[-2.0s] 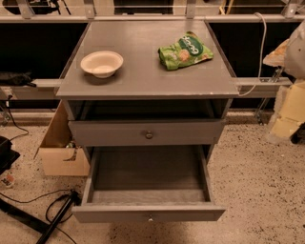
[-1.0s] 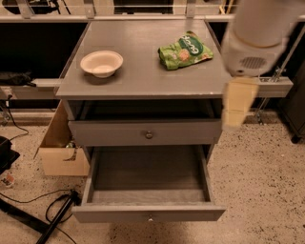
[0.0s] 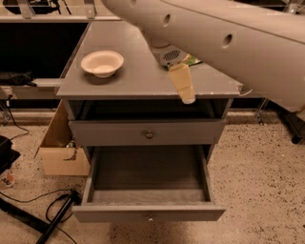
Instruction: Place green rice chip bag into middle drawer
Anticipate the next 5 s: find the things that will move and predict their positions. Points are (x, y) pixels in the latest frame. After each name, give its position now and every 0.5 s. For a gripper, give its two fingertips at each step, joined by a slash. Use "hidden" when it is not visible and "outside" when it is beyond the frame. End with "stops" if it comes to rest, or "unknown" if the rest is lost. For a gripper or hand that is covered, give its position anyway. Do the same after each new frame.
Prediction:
green rice chip bag: (185, 52) (185, 52) (185, 52) (185, 52) (185, 52) (185, 52) (185, 52) (185, 52) (185, 51) (184, 49) (188, 42)
robot gripper: (189, 102)/(186, 43) (189, 98)/(186, 40) (195, 80)/(191, 30) (198, 64)/(193, 23) (194, 60)/(190, 23) (190, 62)/(186, 29) (188, 64)/(185, 34) (186, 61)/(184, 42) (185, 59)/(184, 43) (184, 58)/(184, 45) (187, 47)/(188, 38)

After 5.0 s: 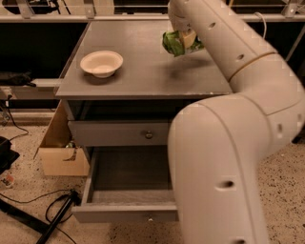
green rice chip bag: (188, 42) (198, 27) (200, 10) (178, 14) (181, 43) (194, 80) (202, 110) (198, 123) (195, 146) (185, 162) (174, 170)
robot gripper: (187, 47)/(188, 38) (199, 35)/(198, 23) (202, 17)/(200, 5) (183, 28)/(182, 9) (188, 64)/(187, 40) (201, 105)/(199, 79) (207, 132)/(206, 107) (202, 143)/(201, 119) (196, 161)/(193, 138) (186, 170)/(183, 150) (175, 175)/(172, 158)

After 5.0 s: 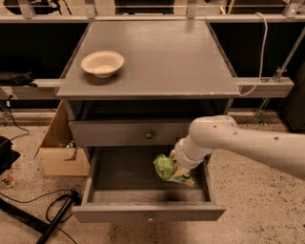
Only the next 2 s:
green rice chip bag: (174, 170) (169, 173) (169, 173) (166, 177) (159, 190)
robot gripper: (175, 175)/(172, 158) (169, 179)/(167, 161) (169, 179)/(166, 161) (170, 182)/(163, 157) (174, 192)/(159, 150)

